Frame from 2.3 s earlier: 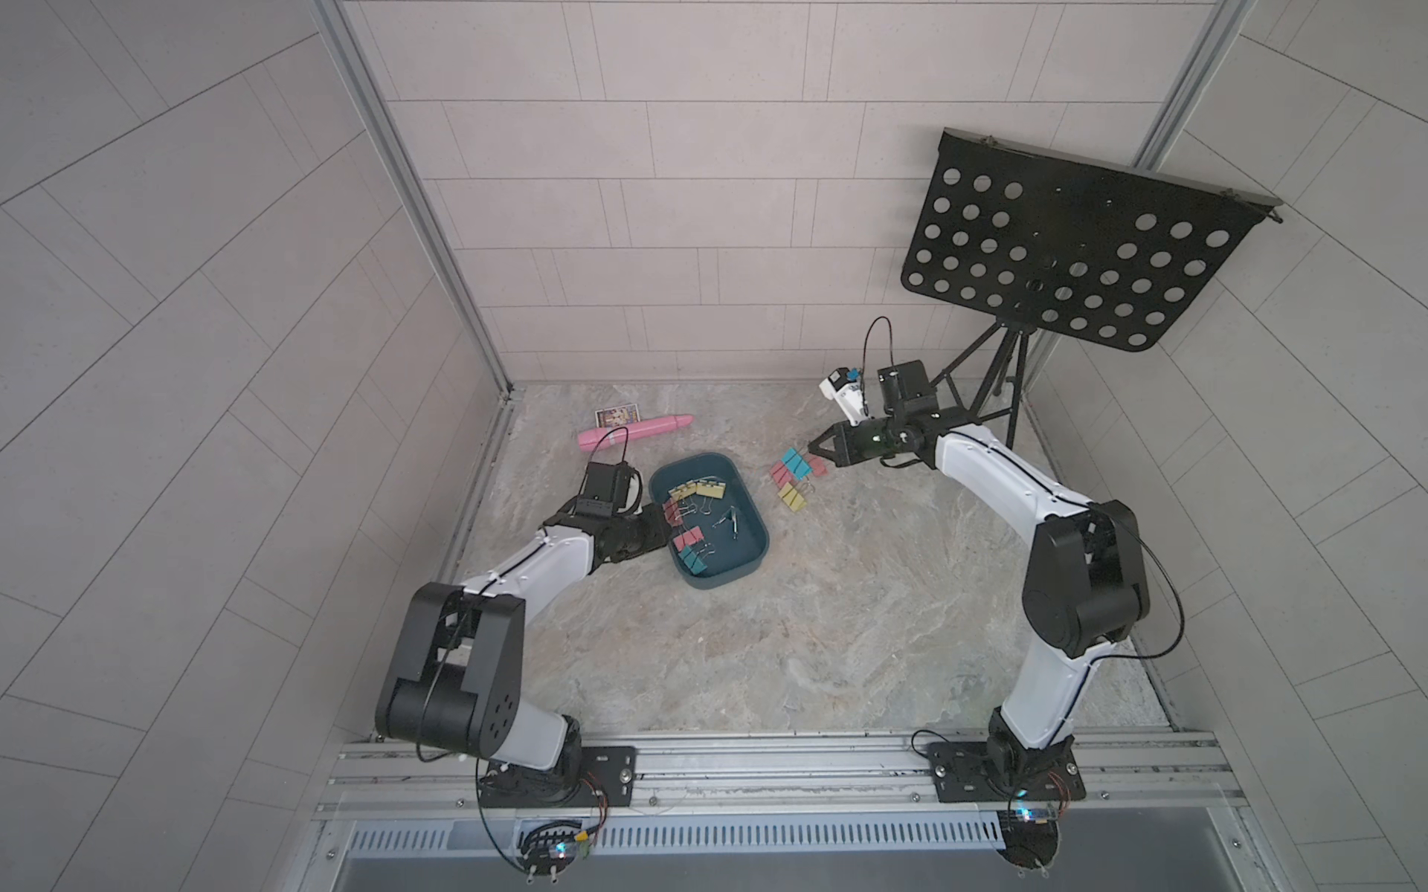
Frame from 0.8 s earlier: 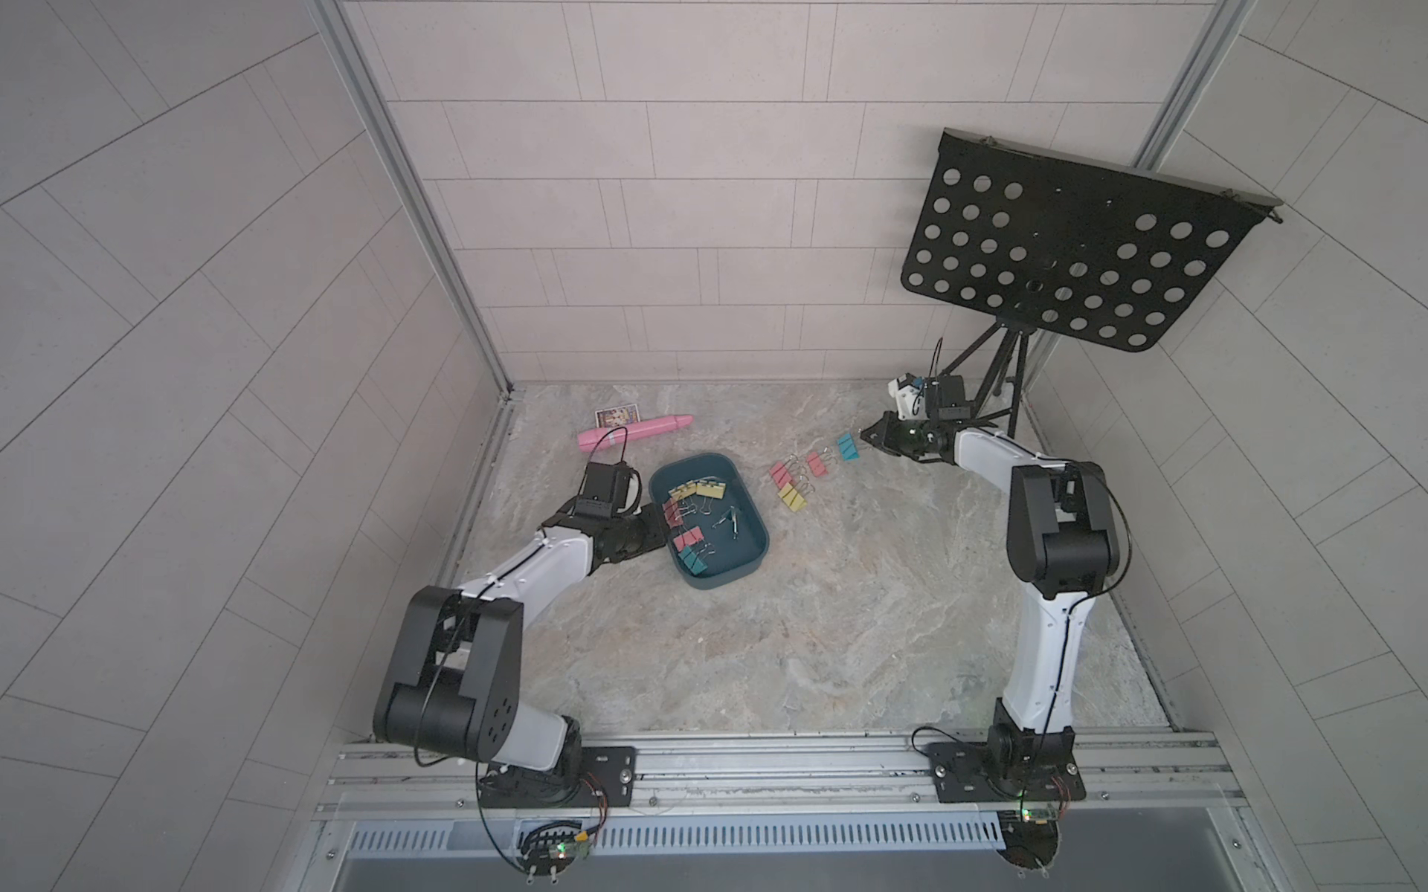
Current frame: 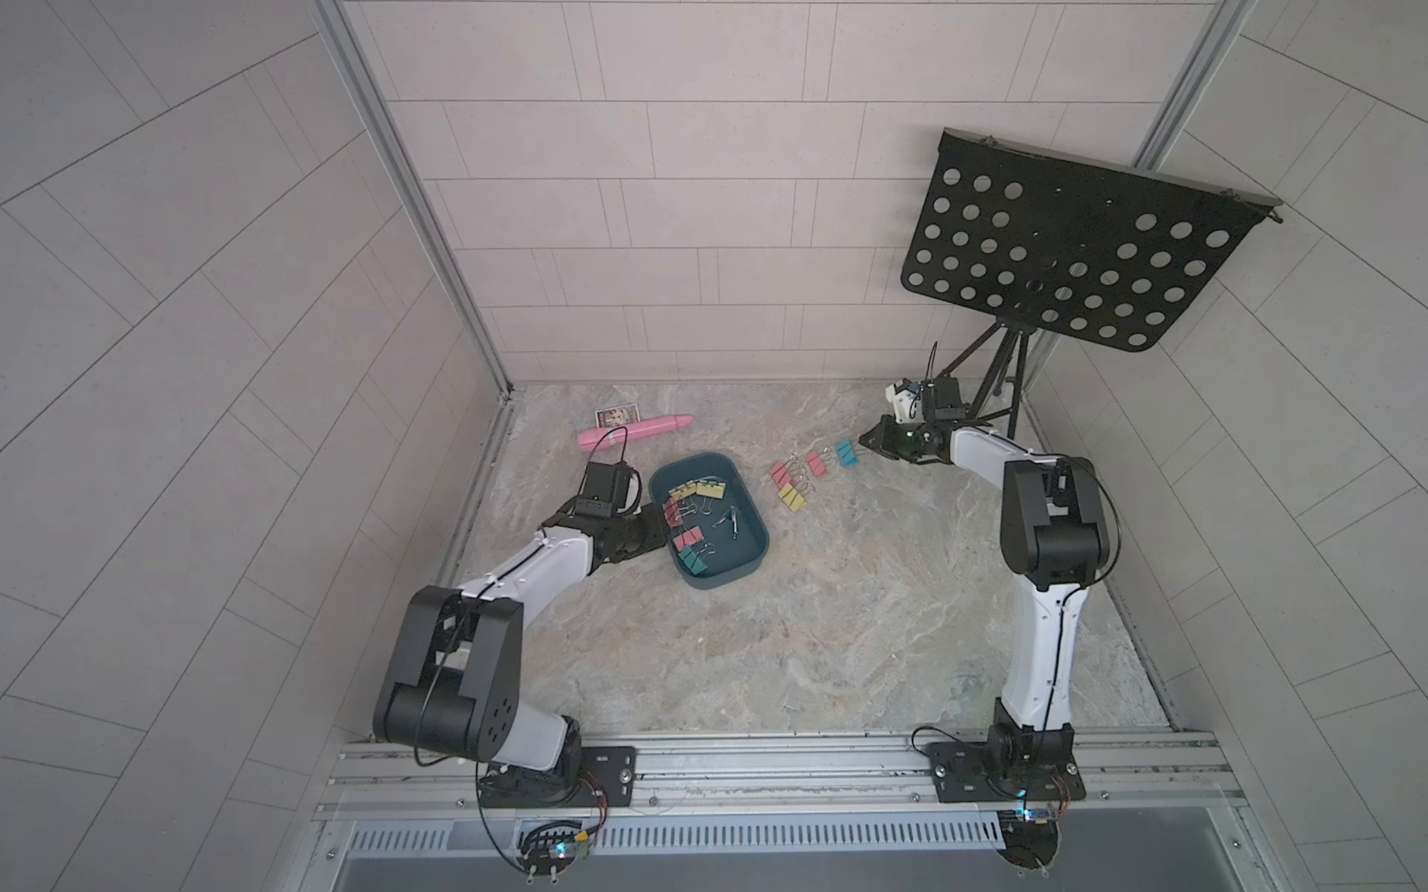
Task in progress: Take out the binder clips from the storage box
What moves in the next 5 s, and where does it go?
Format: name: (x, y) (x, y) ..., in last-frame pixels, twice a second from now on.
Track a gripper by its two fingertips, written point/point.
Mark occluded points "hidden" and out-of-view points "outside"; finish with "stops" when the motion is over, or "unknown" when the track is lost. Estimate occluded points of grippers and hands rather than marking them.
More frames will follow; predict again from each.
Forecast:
right gripper: (857, 437)/(859, 442) (855, 436)/(858, 443) (858, 420)/(860, 429) (765, 442)/(770, 450) (743, 488)/(750, 498) (726, 518)/(735, 530) (720, 524)/(729, 536) (717, 528)/(726, 539) (714, 531)/(723, 542) (703, 531)/(710, 540) (705, 529)/(710, 536)

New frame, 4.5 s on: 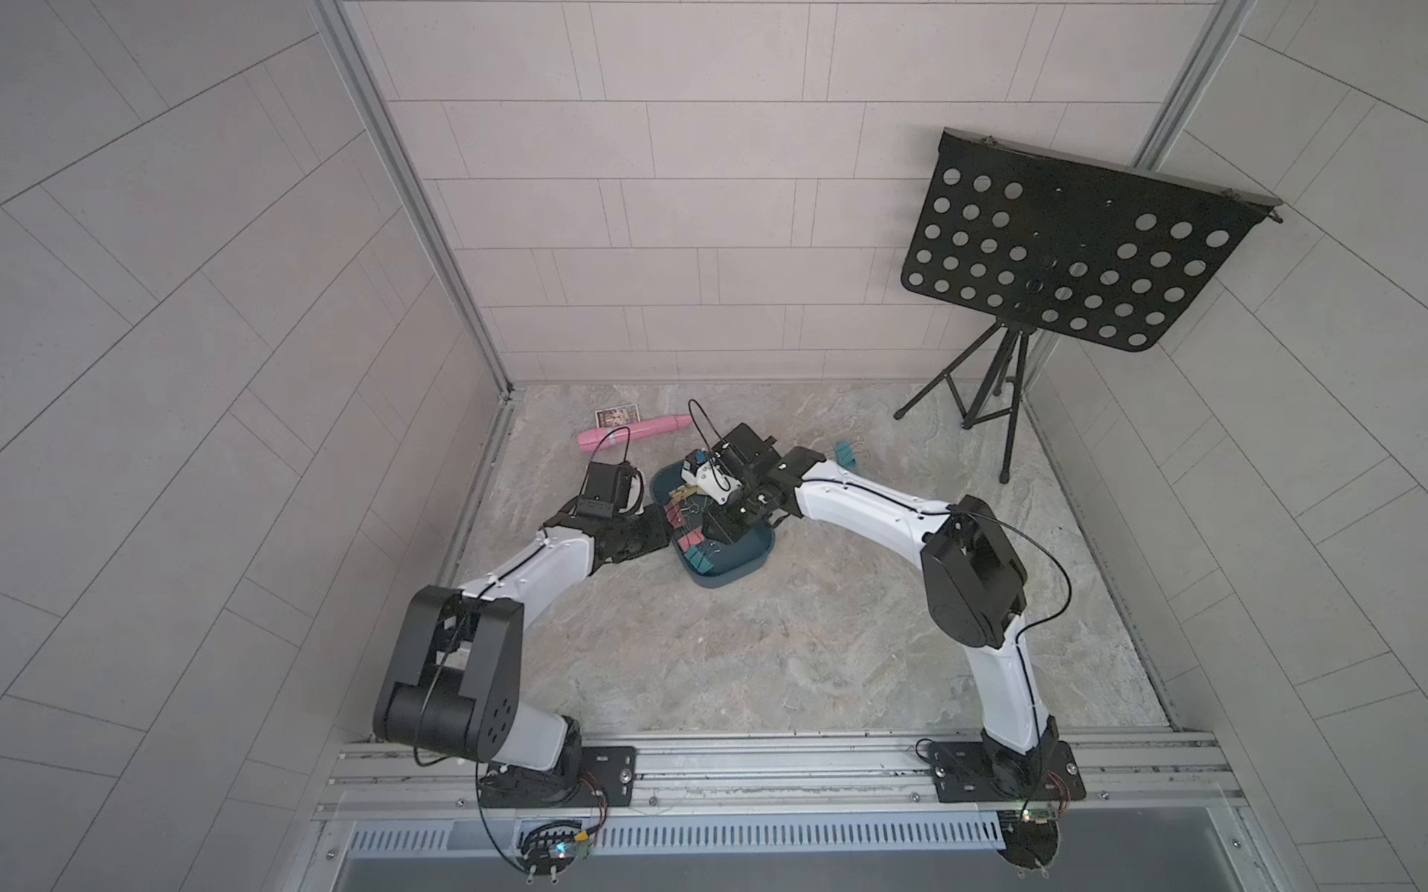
teal binder clip: (698, 560) (702, 554) (705, 548) (711, 532) (750, 494) (806, 471) (833, 473) (842, 484) stops
right gripper: (703, 531)/(710, 540) (705, 529)/(710, 536) (706, 527)/(711, 533) (713, 514)/(717, 518) (756, 476)/(759, 481) (813, 454)/(815, 458) (841, 457)/(843, 462) (852, 468)/(855, 473) stops

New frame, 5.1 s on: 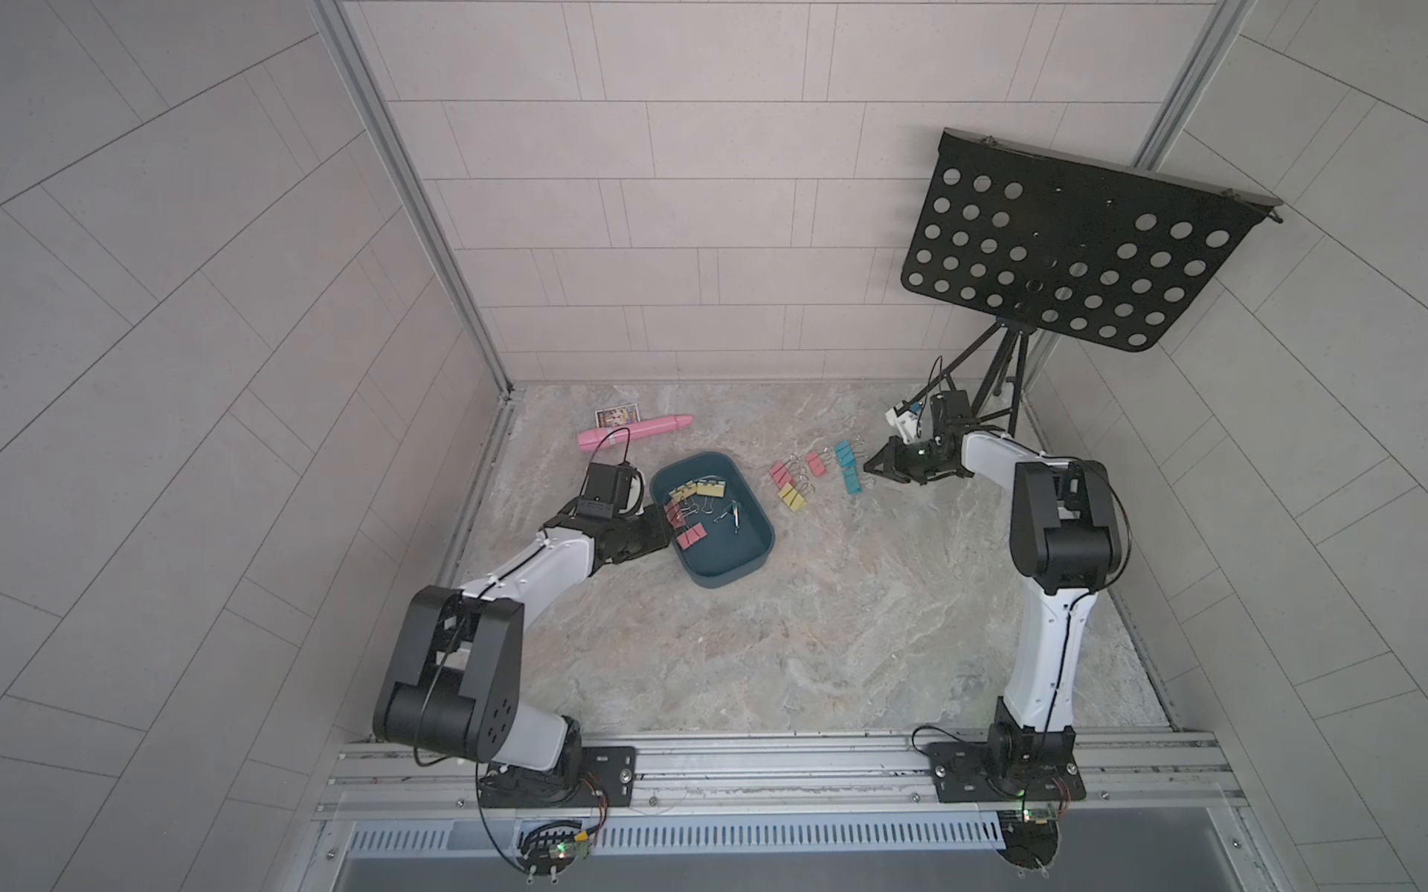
right gripper: (861, 464)/(864, 471) (863, 455)/(865, 463) (796, 438)/(798, 447) (734, 463)/(742, 474) (710, 478)/(720, 489) (702, 485)/(713, 496) (701, 491)/(712, 502) (701, 493)/(710, 503) (702, 490)/(710, 498) (704, 478)/(711, 484) (720, 465)/(726, 472)

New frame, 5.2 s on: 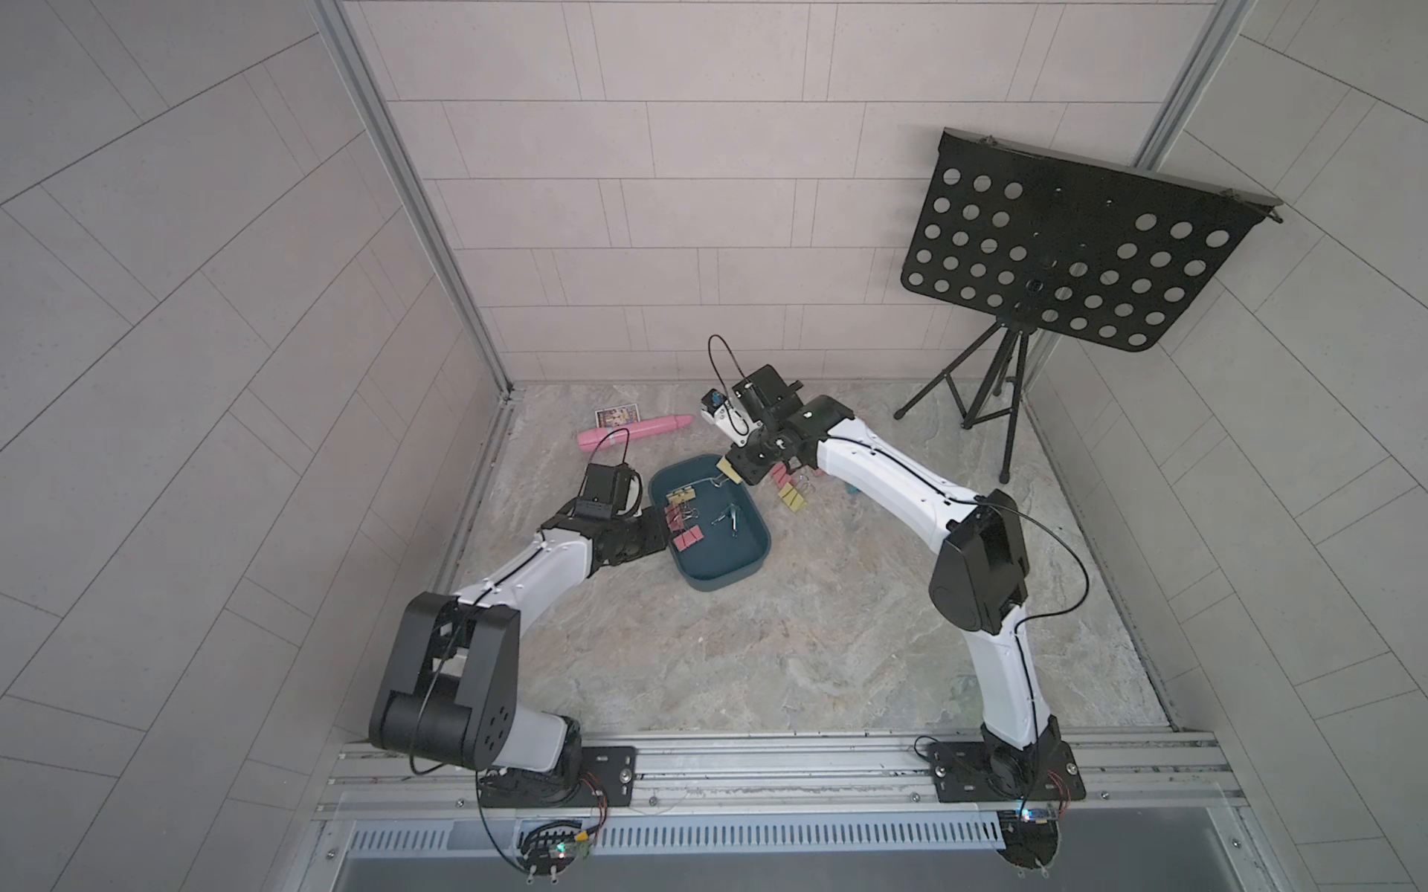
yellow binder clip: (730, 471) (777, 474) hidden hidden hidden hidden hidden hidden hidden hidden (812, 522)
right gripper: (730, 462)/(736, 468) (777, 466)/(783, 473) (798, 491)/(805, 498) (799, 505)/(806, 511) (796, 510)/(803, 517) (794, 514)/(801, 520) (794, 517)/(800, 524) (791, 522)/(798, 530) (785, 525)/(796, 536) (774, 514)/(787, 527) (742, 500)/(754, 512)

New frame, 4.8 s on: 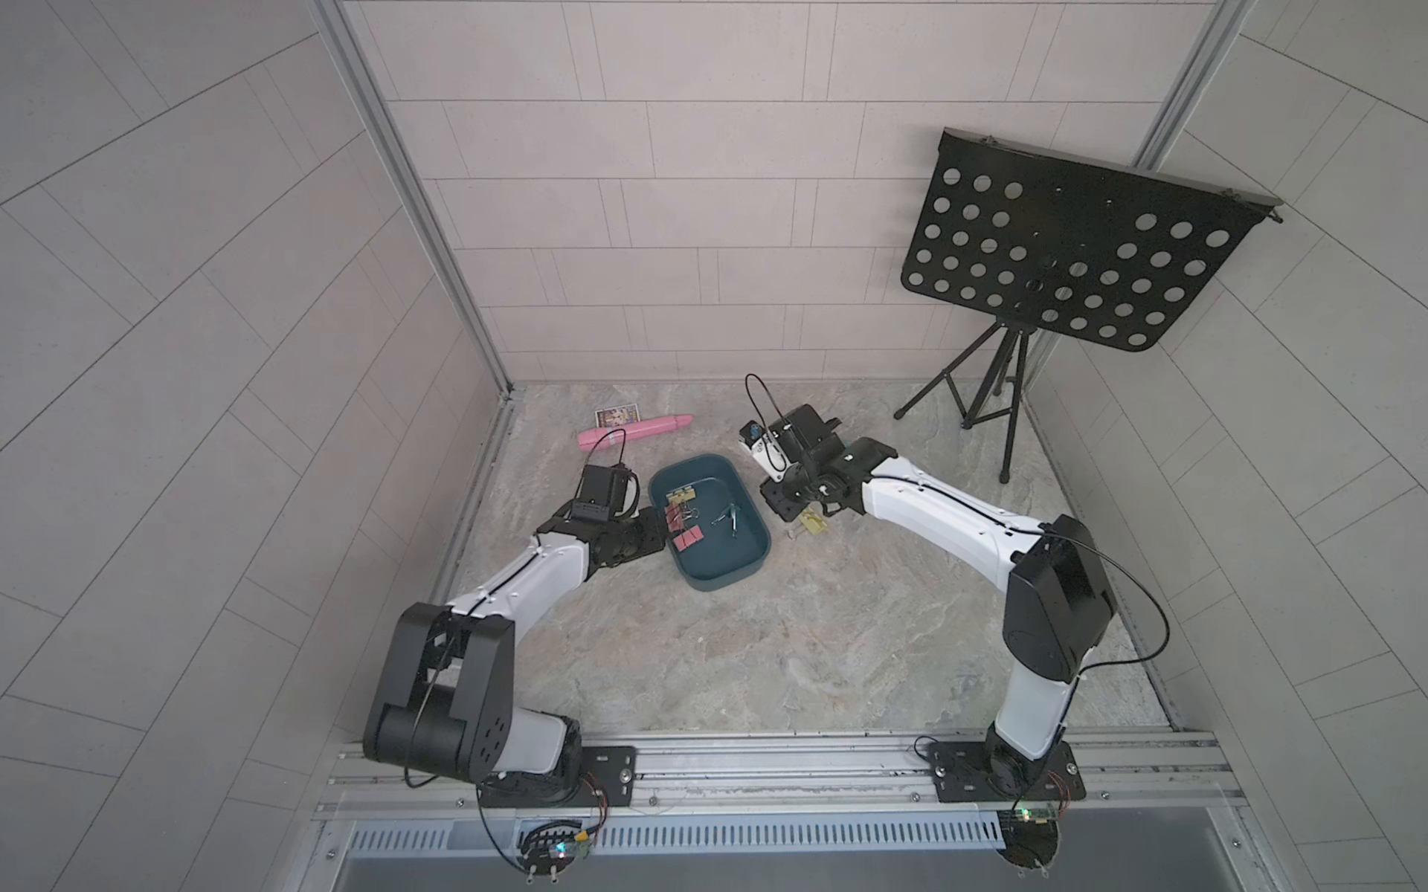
pink binder clip: (687, 537) (687, 537) (687, 537) (687, 537) (687, 537) (687, 535) (703, 527) (722, 506) (760, 484) (797, 478) (818, 476)
right gripper: (763, 495)/(776, 508) (710, 506)/(721, 517) (683, 513)/(694, 524) (676, 515)/(688, 526) (674, 517)/(685, 529) (676, 520)/(683, 526) (690, 510)/(695, 517) (712, 485)/(716, 491) (750, 462)/(754, 469) (789, 456)/(793, 462) (813, 453)/(816, 460)

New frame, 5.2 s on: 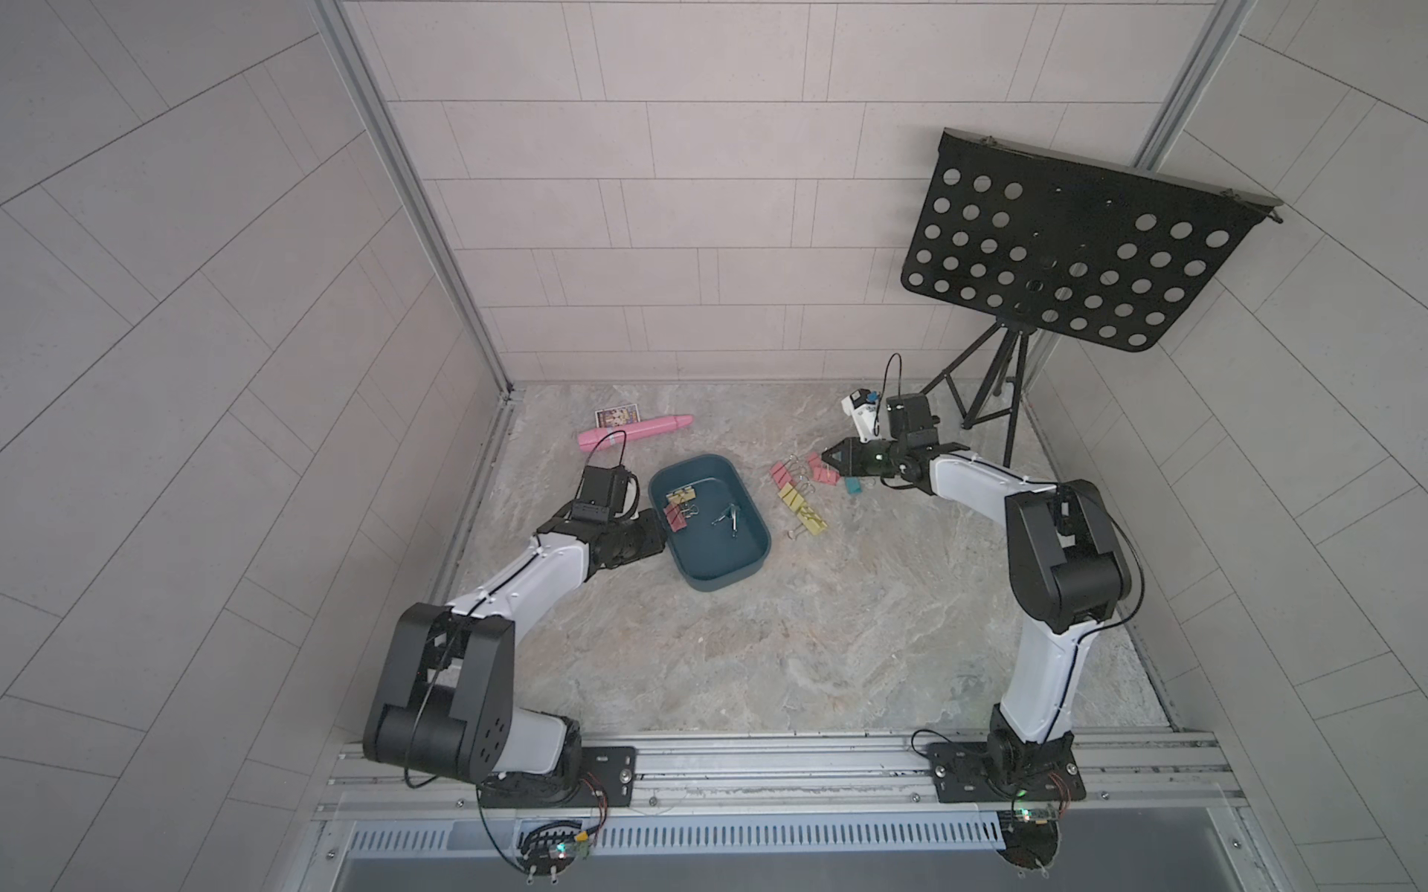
right gripper: (821, 453)/(823, 459) (819, 462)/(821, 468) (821, 464)/(823, 471) (823, 464)/(826, 471) (824, 468)/(826, 475) (825, 472)/(827, 480) (826, 474)/(828, 483) (828, 471)/(832, 480) (770, 478)/(775, 487) (708, 491)/(712, 500) (690, 492)/(695, 501)

